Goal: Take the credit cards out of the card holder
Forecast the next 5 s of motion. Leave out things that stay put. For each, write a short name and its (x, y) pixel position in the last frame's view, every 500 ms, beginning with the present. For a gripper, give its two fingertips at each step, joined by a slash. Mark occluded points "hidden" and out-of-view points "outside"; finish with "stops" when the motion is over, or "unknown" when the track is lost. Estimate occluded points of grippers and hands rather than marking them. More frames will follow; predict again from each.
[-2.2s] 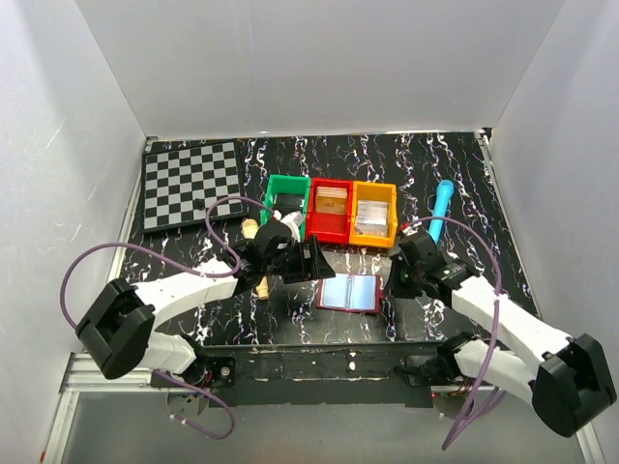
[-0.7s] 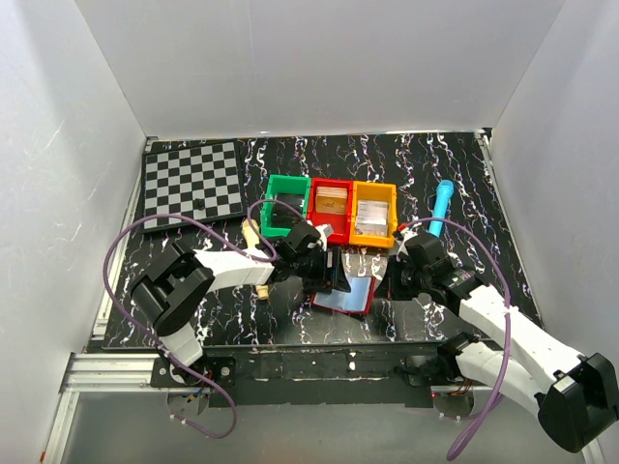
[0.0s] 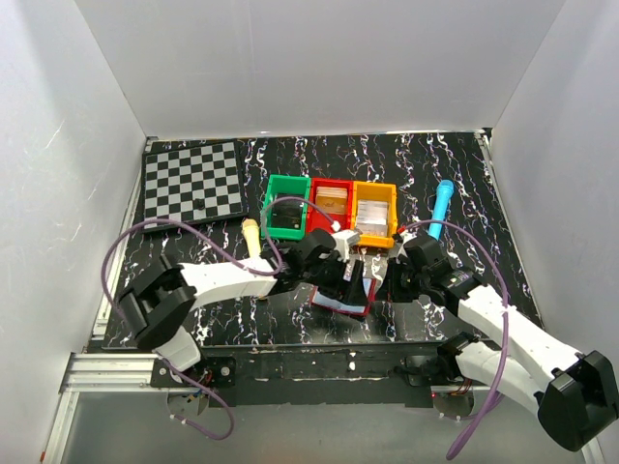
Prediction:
red card holder: (342, 294) (343, 295) (344, 295) (351, 295) (353, 296) (346, 295) (345, 295) (345, 295) (347, 295) (353, 295) (355, 296)
robot's left gripper: (349, 293)/(367, 301) (321, 290)/(341, 291) (319, 294)/(339, 296) (329, 296)/(349, 300) (338, 299)/(356, 304) (349, 299)/(366, 307) (362, 304)/(378, 316) (329, 288)/(349, 292) (323, 292)/(345, 295) (333, 292)/(353, 297) (344, 299)/(363, 305)

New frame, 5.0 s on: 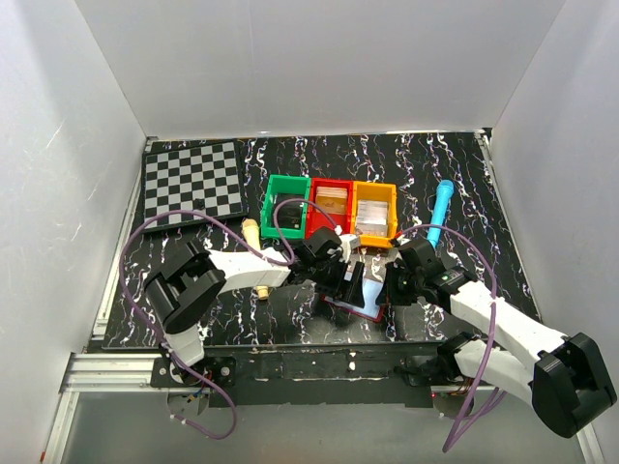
robot's left gripper: (344, 298)/(363, 305) (362, 309)/(379, 319) (370, 311)/(385, 324) (341, 294)/(362, 304) (321, 290)/(348, 296) (325, 291)/(351, 296) (332, 293)/(357, 299) (339, 296)/(362, 304) (349, 297)/(372, 308) (319, 294)/(345, 300) (312, 280)/(337, 284)
robot's right gripper: (379, 300)/(379, 300) (379, 300)/(379, 300) (381, 302)/(381, 302) (381, 302)/(381, 302) (381, 301)/(381, 301) (381, 302)/(381, 302) (380, 302)/(381, 302) (380, 302)/(381, 302) (381, 302)/(381, 302) (381, 301)/(381, 301) (372, 285)/(386, 286)

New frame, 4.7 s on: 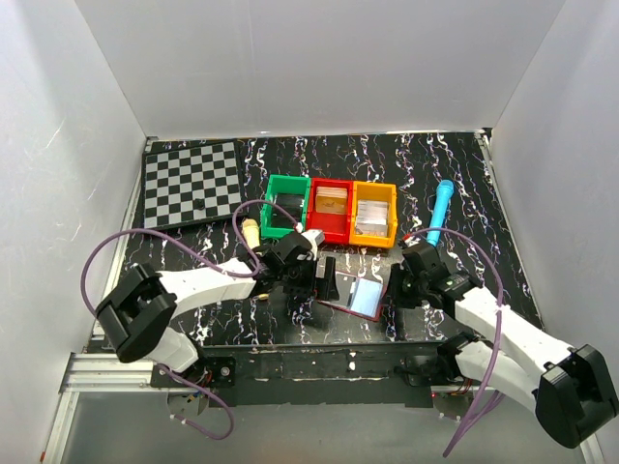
red card holder: (351, 295) (352, 295) (353, 295) (348, 293) (340, 293) stops
black credit card: (340, 290) (341, 290) (341, 290) (335, 288) (327, 287) (325, 288) (326, 290) stops
robot's left gripper: (312, 292)/(338, 296) (313, 280)/(336, 285) (307, 284)/(329, 288) (305, 286)/(326, 290) (302, 288)/(324, 291) (296, 287)/(320, 287) (309, 287)/(327, 288) (312, 296)/(326, 297) (299, 292)/(317, 292) (314, 289)/(328, 289) (322, 290)/(326, 290)
robot's right gripper: (382, 301)/(386, 301) (357, 283)/(373, 285) (348, 287)/(363, 291) (342, 285)/(352, 287) (331, 291)/(339, 291) (334, 287)/(348, 285) (361, 300)/(379, 301) (360, 289)/(376, 292) (368, 277)/(386, 279) (343, 277)/(355, 278) (337, 281)/(344, 283)

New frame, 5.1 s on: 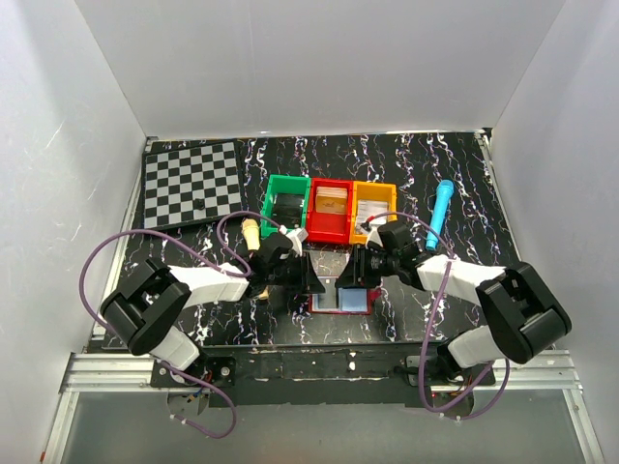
robot's left gripper: (322, 290)/(324, 290) (318, 293)/(318, 293) (319, 292)/(319, 292) (319, 292)/(319, 292) (319, 292)/(319, 292) (319, 292)/(319, 292) (318, 292)/(318, 292) (314, 293)/(314, 293) (308, 293)/(309, 293) (317, 289)/(318, 289) (318, 291)/(318, 291)

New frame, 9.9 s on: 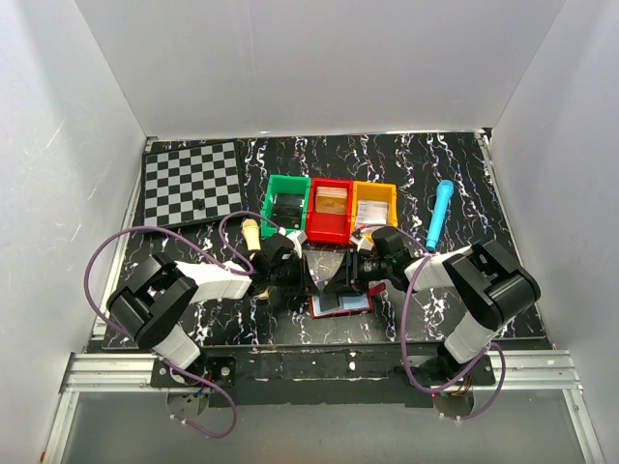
black credit card: (330, 295) (331, 295) (333, 294) (336, 292) (339, 292) (342, 291) (347, 287) (356, 278) (355, 274) (345, 292) (340, 301)
robot's left gripper: (318, 292)/(318, 292) (319, 292)/(319, 292) (319, 292)/(319, 292) (318, 292)/(318, 292) (318, 292)/(318, 292) (318, 292)/(318, 292) (318, 292)/(318, 292) (314, 291)/(327, 291) (310, 257)/(329, 265) (319, 268)/(325, 286) (329, 285)/(329, 295)
robot's right gripper: (324, 289)/(329, 293) (327, 290)/(331, 293) (330, 289)/(334, 291) (335, 287)/(338, 289) (341, 289)/(341, 289) (343, 290)/(345, 291) (353, 287)/(353, 287) (371, 274)/(371, 274) (356, 277)/(356, 277) (347, 300)/(347, 300) (340, 300)/(340, 300)

